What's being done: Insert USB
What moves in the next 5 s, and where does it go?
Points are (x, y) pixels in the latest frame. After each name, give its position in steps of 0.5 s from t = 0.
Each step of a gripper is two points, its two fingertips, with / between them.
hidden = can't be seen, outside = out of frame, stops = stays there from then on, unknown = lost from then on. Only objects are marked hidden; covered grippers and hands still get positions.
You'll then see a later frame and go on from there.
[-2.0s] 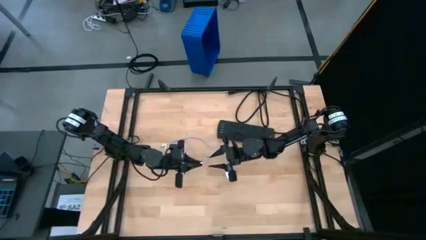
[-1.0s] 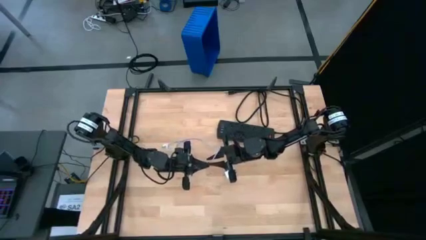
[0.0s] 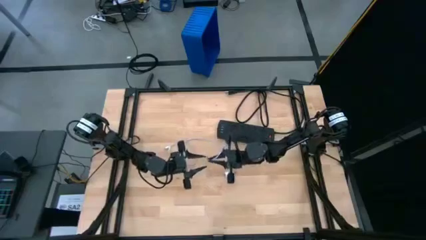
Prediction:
white USB cable: (200, 141) (204, 151) (204, 151) (204, 151) (204, 151) (203, 151) (203, 151) (201, 150) (199, 150) (198, 149) (194, 143)
left gripper: (206, 157)/(207, 167) (210, 165)/(208, 175) (213, 168)/(210, 178) (216, 173)/(212, 182) (215, 176)/(211, 185) (215, 177)/(211, 183) (213, 177)/(212, 182) (213, 177)/(212, 181) (213, 177)/(212, 181) (213, 178)/(212, 181) (215, 168)/(214, 170)
right gripper: (208, 159)/(208, 161) (213, 180)/(214, 183) (212, 179)/(213, 181) (211, 178)/(213, 180) (212, 178)/(213, 180) (212, 177)/(214, 180) (212, 176)/(213, 179) (212, 175)/(213, 178) (211, 175)/(213, 177) (211, 174)/(212, 177) (213, 164)/(214, 169)

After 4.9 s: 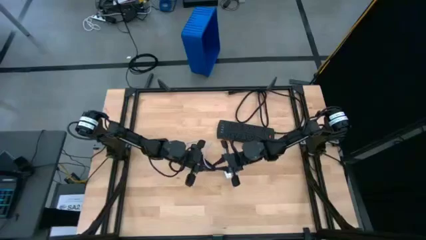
white USB cable: (194, 143) (191, 139) (194, 140) (194, 140) (194, 140) (193, 141) (190, 146) (189, 150) stops
white USB charger cube: (229, 174) (229, 174) (229, 174) (229, 174) hidden (214, 176) (217, 172) stops
right gripper: (212, 165)/(213, 169) (214, 162)/(216, 169) (225, 168)/(230, 177) (227, 169)/(230, 179) (226, 169)/(230, 179) (218, 170)/(220, 179) (214, 167)/(216, 177) (215, 166)/(216, 177) (214, 168)/(215, 179) stops

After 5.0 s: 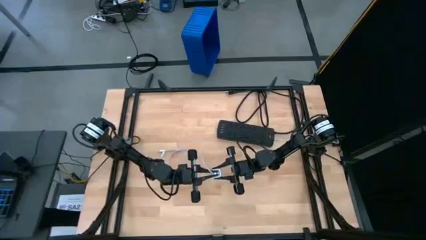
left gripper: (216, 172)/(216, 175) (217, 171)/(217, 175) (217, 171)/(217, 175) (217, 170)/(217, 173) (217, 169)/(217, 172) (217, 168)/(217, 173) (217, 165)/(217, 176) (216, 162)/(218, 177) (216, 159)/(218, 173) (217, 161)/(218, 171) (217, 165)/(218, 169)

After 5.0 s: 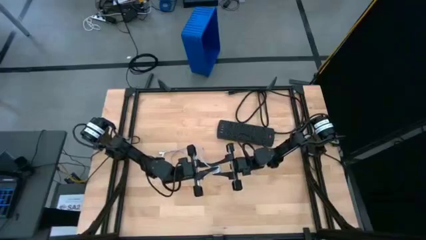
white USB cable: (189, 151) (189, 151) (190, 150) (191, 150) (192, 147) (195, 137) (217, 122) (217, 125) (216, 135) (215, 131) (212, 125)
white USB charger cube: (216, 169) (217, 169) (216, 168) (216, 166) (215, 165) (224, 140) (244, 125) (243, 129) stops
left gripper: (217, 165)/(218, 169) (220, 165)/(221, 168) (216, 161)/(219, 167) (212, 157)/(218, 167) (207, 154)/(214, 166) (206, 155)/(212, 167) (212, 153)/(217, 163) (232, 129)/(231, 141) (232, 125)/(230, 138) (228, 125)/(224, 139) (222, 127)/(218, 142)
right gripper: (211, 165)/(213, 175) (212, 164)/(213, 174) (212, 163)/(213, 173) (212, 162)/(212, 172) (212, 160)/(212, 171) (221, 135)/(219, 145) (242, 120)/(239, 130) (241, 125)/(239, 134) stops

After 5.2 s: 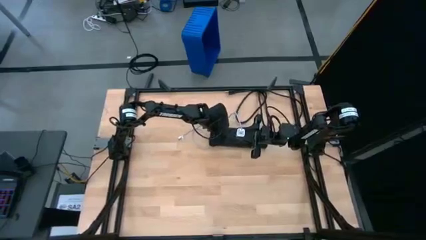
white USB cable: (211, 123) (203, 126) (200, 126) (201, 125) (200, 124) (199, 125) (198, 125) (198, 125) (198, 124) stops
white USB charger cube: (240, 133) (233, 138) (230, 140) stops
black power strip: (238, 137) (232, 140) (227, 141) stops
left gripper: (219, 129)/(216, 144) (213, 132)/(210, 148) (206, 132)/(203, 149) stops
right gripper: (238, 128)/(237, 137) (230, 133)/(230, 142) (227, 135)/(227, 144) stops

